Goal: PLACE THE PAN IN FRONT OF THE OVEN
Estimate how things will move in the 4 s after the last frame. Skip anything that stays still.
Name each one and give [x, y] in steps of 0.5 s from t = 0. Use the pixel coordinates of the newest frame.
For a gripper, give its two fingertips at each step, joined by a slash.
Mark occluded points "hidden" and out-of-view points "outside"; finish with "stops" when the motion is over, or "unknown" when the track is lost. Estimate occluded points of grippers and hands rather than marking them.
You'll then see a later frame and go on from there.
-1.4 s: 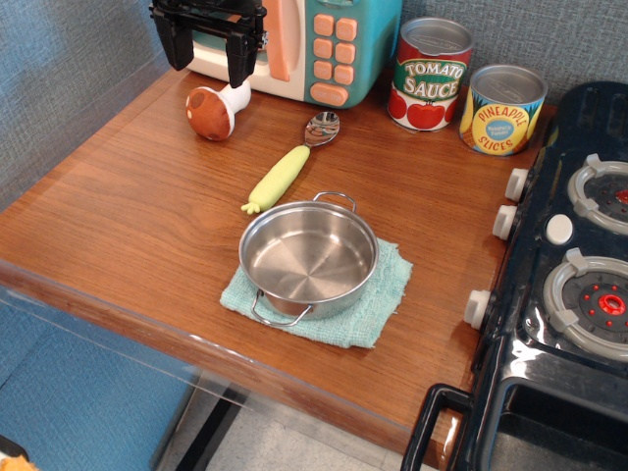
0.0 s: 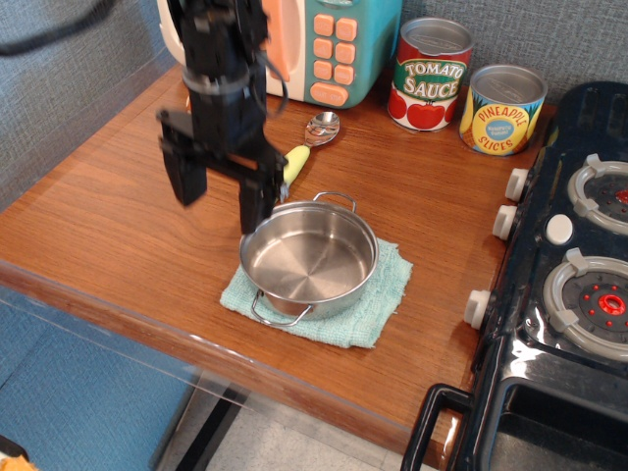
silver pan: [308, 260] [308, 260] [312, 261] [282, 226] [227, 166] [172, 153] [160, 141] [149, 139] [147, 140]
brown and white toy mushroom: [217, 110] [217, 110] [217, 110] [217, 110] [217, 110] [218, 108] [226, 97] [230, 92] [230, 92]
black robot gripper: [189, 203]/[250, 232] [213, 230]/[260, 252] [235, 246]/[262, 259] [213, 209]/[227, 216] [161, 146]/[174, 152] [108, 135]/[122, 139] [95, 132]/[108, 135] [72, 132]/[108, 138] [53, 111]/[114, 121]

